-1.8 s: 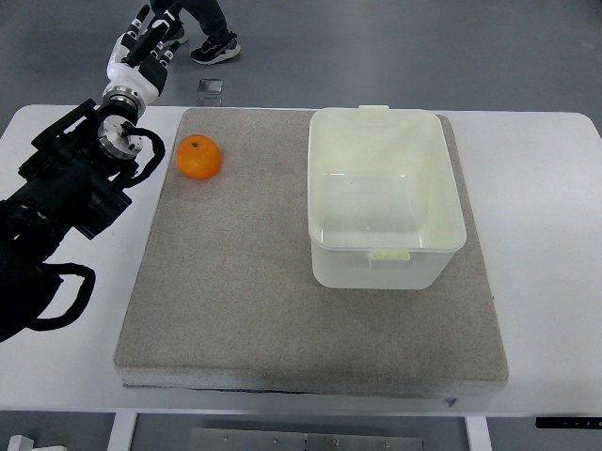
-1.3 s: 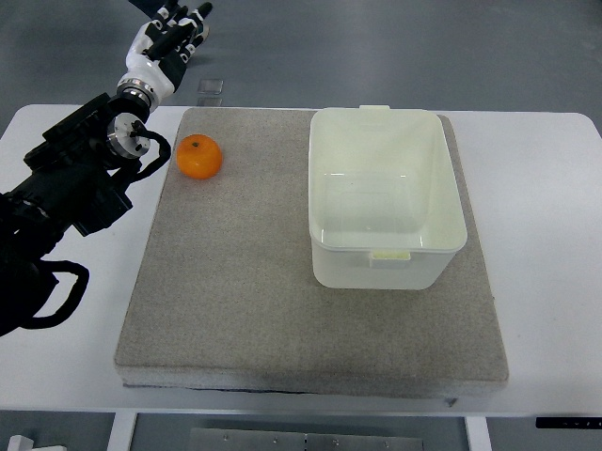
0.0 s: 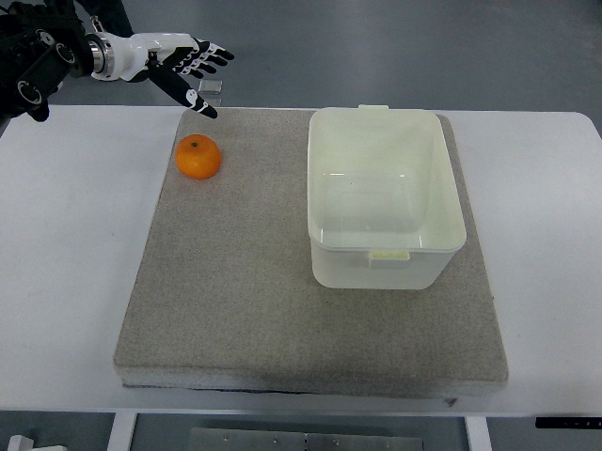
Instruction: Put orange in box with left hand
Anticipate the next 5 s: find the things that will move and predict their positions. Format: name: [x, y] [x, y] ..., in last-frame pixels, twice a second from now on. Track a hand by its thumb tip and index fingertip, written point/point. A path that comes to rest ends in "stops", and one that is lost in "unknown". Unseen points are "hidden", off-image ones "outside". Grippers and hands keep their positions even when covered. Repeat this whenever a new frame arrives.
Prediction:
orange: [198, 157] [198, 157] [198, 157] [198, 161] [195, 163] [195, 163] [195, 163] [196, 162] [198, 159] [204, 158] [237, 133]
black and white robot hand: [215, 116]/[233, 57] [202, 146]/[244, 91] [172, 174]/[218, 127] [182, 191]/[228, 144] [184, 187]/[229, 140] [194, 193]/[239, 148] [195, 192]/[239, 148] [188, 188]/[235, 142] [192, 188]/[228, 156] [201, 185]/[229, 160] [243, 161]/[264, 130]

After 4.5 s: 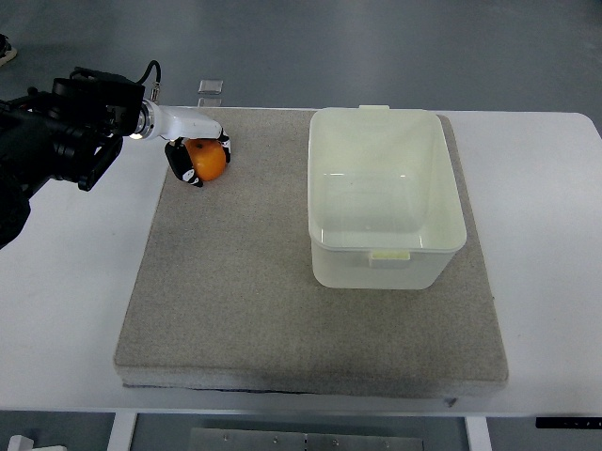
orange: [204, 158] [239, 131] [261, 75] [277, 34] [306, 62] [337, 102] [369, 142] [369, 159] [353, 173] [333, 176] [333, 177]
black and white robot hand: [201, 185]/[229, 161] [245, 159]/[267, 128] [273, 99]/[289, 63] [293, 58]/[308, 18] [318, 87]/[338, 50] [344, 130]/[370, 96] [369, 173]/[401, 142] [374, 182]/[415, 136] [377, 176]/[432, 105] [391, 156]/[446, 80] outside

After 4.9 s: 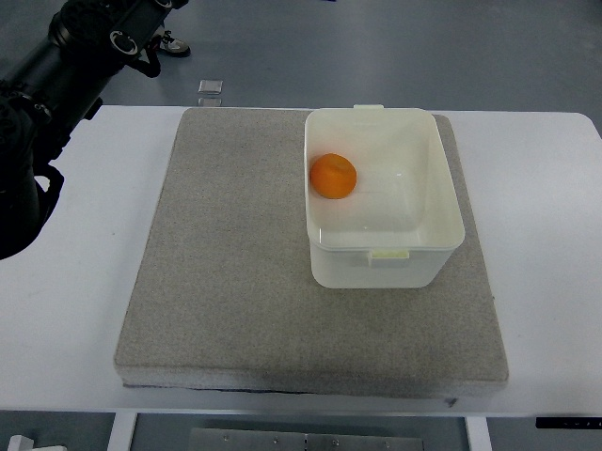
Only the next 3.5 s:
black and white robot hand: outside outside [191, 4]/[170, 3] [192, 10]/[172, 9] [193, 16]/[174, 15] [189, 16]/[167, 14] [179, 3]/[149, 2] [175, 0]/[143, 0]

